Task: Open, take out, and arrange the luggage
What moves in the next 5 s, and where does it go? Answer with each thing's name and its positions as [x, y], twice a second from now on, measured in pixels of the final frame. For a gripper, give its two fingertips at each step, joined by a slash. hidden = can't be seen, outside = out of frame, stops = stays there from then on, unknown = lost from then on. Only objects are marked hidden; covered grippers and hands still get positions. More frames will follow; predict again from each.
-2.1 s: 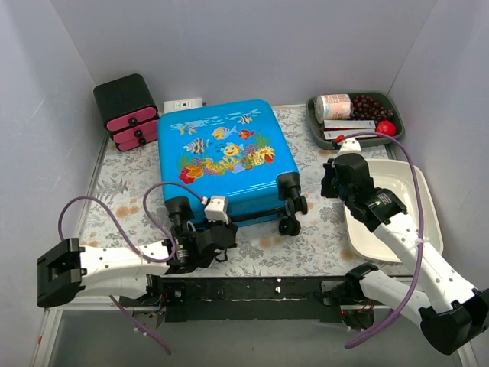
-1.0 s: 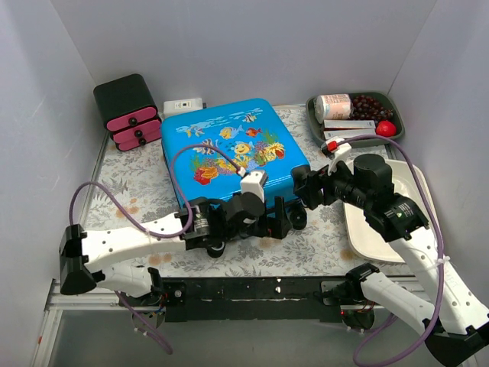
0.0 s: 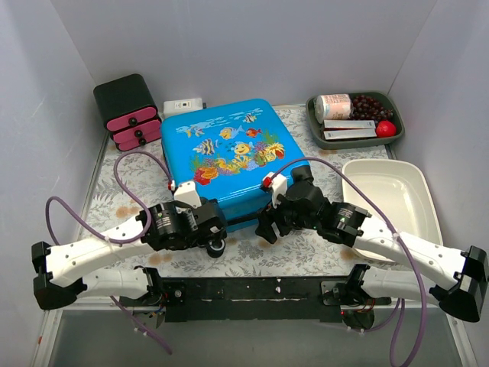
blue fish-print suitcase: [235, 163] [236, 163] [241, 162] [243, 161] [244, 160] [245, 160] [248, 158] stops
robot's left gripper: [189, 237]/[221, 229] [188, 234]/[208, 226] [211, 221]/[232, 215] [216, 219]/[237, 214] [219, 217]/[240, 213] [221, 217]/[241, 212] [233, 217]/[253, 210] [237, 217]/[256, 208] [239, 219]/[258, 211] [240, 219]/[261, 212] [243, 219]/[264, 212]
robot's right gripper: [255, 231]/[269, 216] [253, 229]/[269, 217] [264, 225]/[281, 217] [271, 212]/[282, 206] [272, 205]/[276, 203] [268, 208]/[268, 208] [238, 223]/[238, 223] [235, 225]/[235, 225] [229, 227]/[229, 227] [211, 220]/[211, 220] [177, 216]/[177, 216]

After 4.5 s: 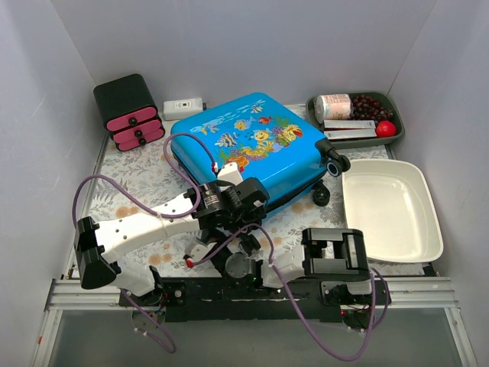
blue fish-print suitcase: [251, 158] [251, 158] [248, 161] [244, 164] [240, 166] [229, 163] [221, 159] stops
robot's left gripper: [241, 219]/[262, 212] [243, 218]/[264, 212] [248, 217]/[269, 210] [225, 222]/[246, 216] [189, 224]/[195, 222] [171, 216]/[177, 211] [146, 213]/[166, 189] [177, 172]/[197, 149] [257, 192]/[282, 183] [264, 203]/[295, 198] [264, 208]/[279, 205]
robot's right gripper: [203, 221]/[203, 221] [177, 218]/[177, 218] [187, 280]/[189, 256] [224, 291]/[227, 266] [237, 274]/[247, 249] [231, 244]/[246, 221] [235, 210]/[255, 195] [284, 163]/[309, 161] [290, 173]/[311, 173] [283, 181]/[299, 180] [280, 180]/[293, 179]

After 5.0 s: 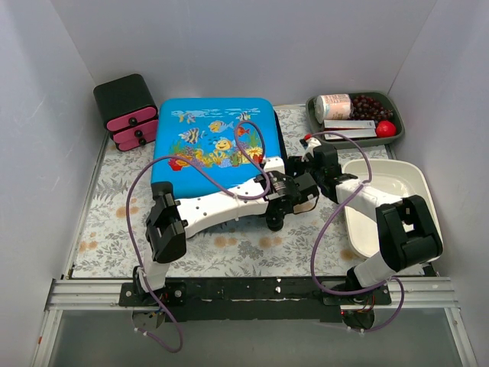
blue fish-print suitcase: [219, 158] [222, 149] [234, 143] [235, 143] [235, 143] [235, 144] [238, 146] [247, 150] [259, 151] [261, 150] [253, 149]
folded purple garment: hidden hidden [256, 181] [252, 180] [248, 179] [248, 179] [247, 182] [249, 193] [258, 210] [262, 215] [252, 211]
orange tube with white cap: hidden hidden [216, 204] [209, 200] [202, 196] [202, 196] [200, 196] [202, 195] [214, 196] [219, 196] [212, 191]
robot's left gripper: [265, 208]/[278, 206] [269, 193]/[285, 190] [251, 153]/[265, 147] [235, 142]/[247, 136] [219, 158]/[231, 156] [217, 162]/[228, 160] [209, 162]/[221, 158] [206, 147]/[220, 145] [200, 98]/[210, 95] [194, 76]/[202, 76] [193, 63]/[201, 62]
robot's right gripper: [280, 180]/[293, 179] [293, 178]/[294, 178] [305, 205]/[306, 206] [284, 223]/[295, 223] [293, 196]/[319, 192] [298, 134]/[318, 127] [302, 141]/[304, 140] [325, 183]/[326, 183] [336, 217]/[338, 218] [339, 231]/[341, 231] [336, 230]/[339, 231]

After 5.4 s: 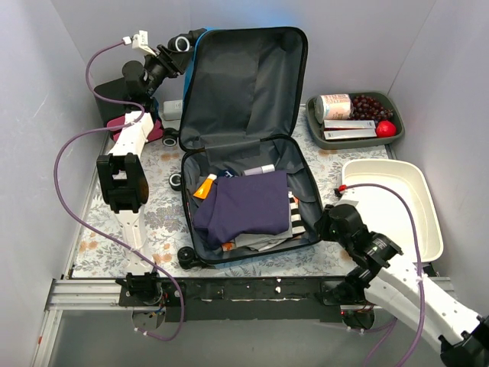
white plastic tub: [392, 210] [392, 210] [392, 210] [392, 210] [392, 210] [392, 210] [380, 206] [365, 201] [358, 198] stops
robot's left gripper: [187, 57]/[195, 55] [176, 63]/[188, 58] [181, 91]/[197, 83] [168, 97]/[188, 83] [175, 149]/[195, 136] [160, 171]/[182, 155] [162, 197]/[183, 182] [171, 202]/[191, 188] [184, 202]/[201, 189] [200, 212]/[223, 199] [213, 208]/[224, 202]
robot's right gripper: [314, 225]/[318, 225] [314, 224]/[318, 225] [314, 225]/[318, 226] [312, 223]/[316, 224] [302, 211]/[324, 216] [340, 191]/[363, 199] [333, 196]/[338, 197] [313, 189]/[316, 189] [316, 172]/[336, 175] [273, 208]/[291, 204] [272, 215]/[290, 212]

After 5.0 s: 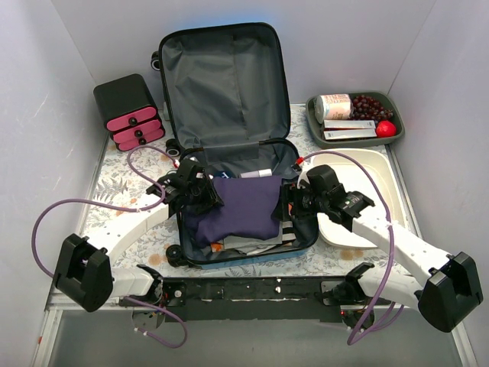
folded purple garment: [236, 209] [233, 209] [229, 213] [224, 215] [224, 215] [223, 215] [223, 216] [238, 206] [279, 182] [319, 158] [372, 142]
robot's left gripper: [215, 207]/[222, 203] [206, 207]/[207, 206] [197, 221]/[198, 219] [193, 225]/[195, 223] [193, 225]/[194, 223] [193, 226]/[194, 224] [189, 226]/[199, 217] [181, 213]/[202, 194] [181, 214]/[204, 197] [200, 199]/[222, 184] [203, 198]/[226, 184]
robot's right gripper: [272, 215]/[290, 212] [263, 214]/[282, 210] [253, 217]/[271, 211] [244, 217]/[263, 210] [238, 215]/[255, 211] [237, 216]/[250, 214] [239, 214]/[242, 213] [251, 198]/[255, 196] [306, 170]/[310, 169] [337, 154]/[342, 154] [390, 137]/[396, 138]

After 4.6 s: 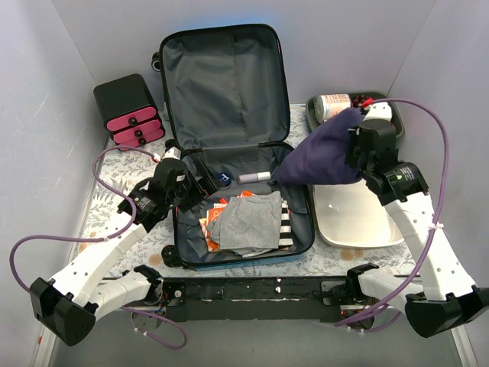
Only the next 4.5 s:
folded purple garment: [330, 152] [387, 139] [384, 158] [360, 183] [356, 194] [355, 203] [355, 206] [354, 202] [353, 197] [352, 196]
robot's right gripper: [351, 148]/[356, 149] [401, 134]/[407, 135] [384, 152]/[390, 153] [361, 182]/[366, 184] [364, 206]/[368, 208] [364, 198]/[389, 212] [357, 195]/[386, 204] [357, 204]/[380, 217] [351, 194]/[372, 208] [361, 182]/[385, 196]

